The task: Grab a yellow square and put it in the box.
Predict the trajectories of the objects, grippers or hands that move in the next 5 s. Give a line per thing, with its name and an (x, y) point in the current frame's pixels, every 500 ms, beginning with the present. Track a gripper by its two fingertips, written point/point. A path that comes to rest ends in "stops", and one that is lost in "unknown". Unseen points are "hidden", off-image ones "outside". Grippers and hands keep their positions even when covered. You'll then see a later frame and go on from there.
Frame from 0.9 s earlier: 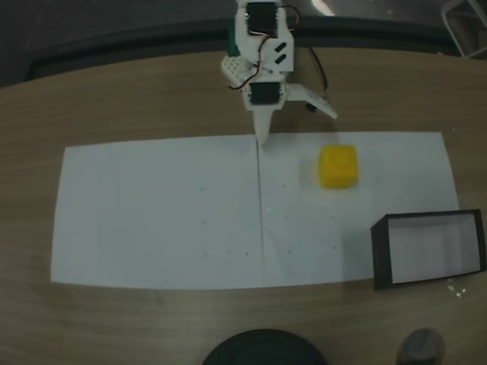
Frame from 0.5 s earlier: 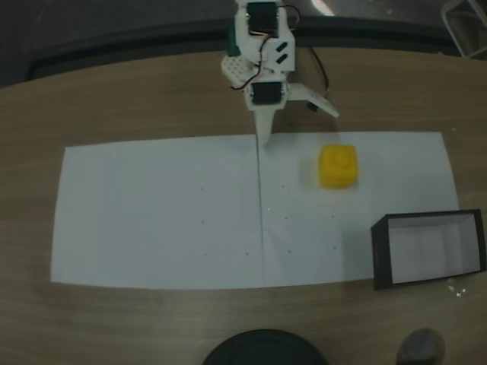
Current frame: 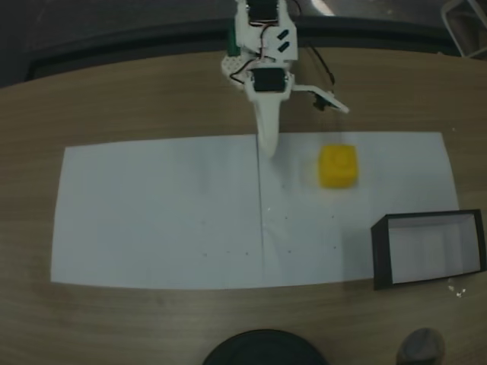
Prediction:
yellow cube: (338, 166) (338, 166) (338, 166) (338, 166) (338, 166) (338, 167) (336, 160) (417, 154) (428, 200) (425, 233) (408, 246)
white robot gripper: (270, 157)/(267, 152) (299, 108)/(282, 112) (330, 147)/(305, 133) (354, 179)/(323, 151) (352, 184)/(322, 153) (353, 190)/(322, 157) (341, 176)/(323, 151) (428, 169)/(393, 147) (437, 213)/(408, 192) (445, 241)/(415, 218) (413, 196)/(385, 174)

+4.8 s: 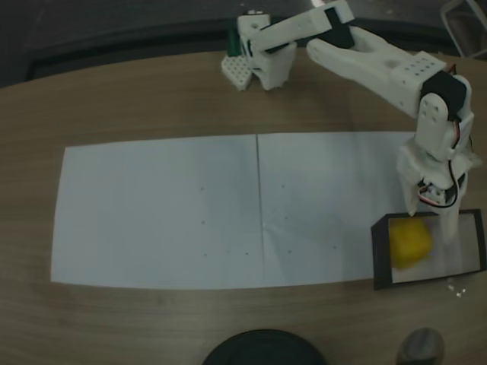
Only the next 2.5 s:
yellow cube: (409, 243) (408, 250) (407, 255) stops
white robot gripper: (447, 243)/(412, 215) (361, 124)/(345, 111) (294, 57)/(291, 53) (257, 67)/(256, 63) (264, 153)/(264, 148) (263, 143)/(263, 139)

